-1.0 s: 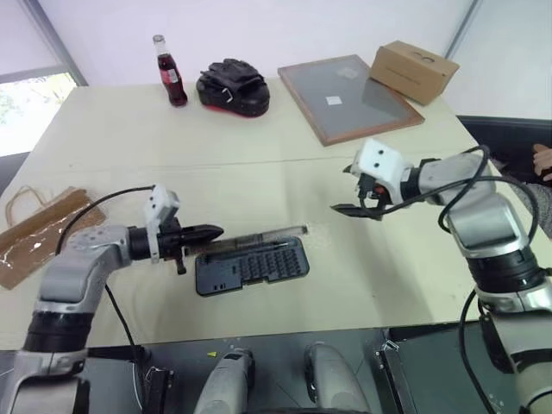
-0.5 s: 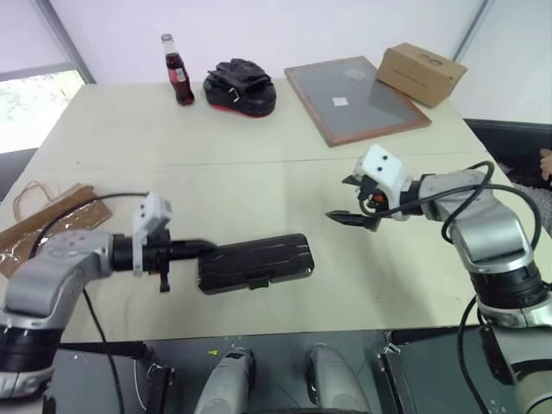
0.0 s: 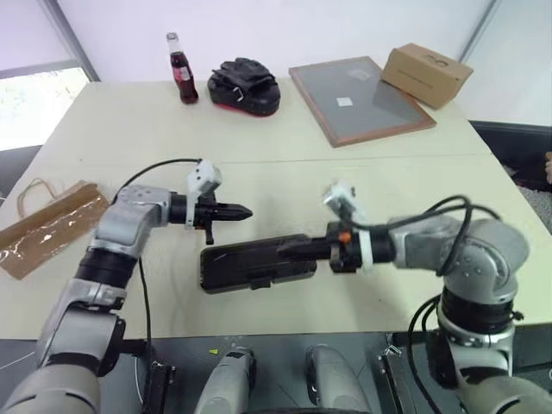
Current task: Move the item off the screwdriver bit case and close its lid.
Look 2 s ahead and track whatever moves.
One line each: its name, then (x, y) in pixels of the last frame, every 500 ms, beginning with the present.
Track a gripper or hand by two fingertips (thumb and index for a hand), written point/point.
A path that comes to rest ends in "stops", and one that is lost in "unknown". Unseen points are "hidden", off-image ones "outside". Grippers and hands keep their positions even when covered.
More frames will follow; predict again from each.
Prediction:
black screwdriver bit case: (258, 263) (255, 263) (249, 266) stops
left gripper: (253, 211)/(252, 214) (267, 216)/(267, 219) (265, 237)/(263, 241) (260, 241)/(259, 245) (269, 236)/(267, 240)
right gripper: (277, 248)/(277, 253) (260, 299)/(260, 303) (256, 289)/(257, 292) (251, 290)/(252, 293) (258, 284)/(259, 287)
human hand: (547, 154)/(549, 181) (543, 152)/(545, 179) (533, 148)/(535, 174) (531, 147)/(533, 173) (539, 154)/(540, 178)

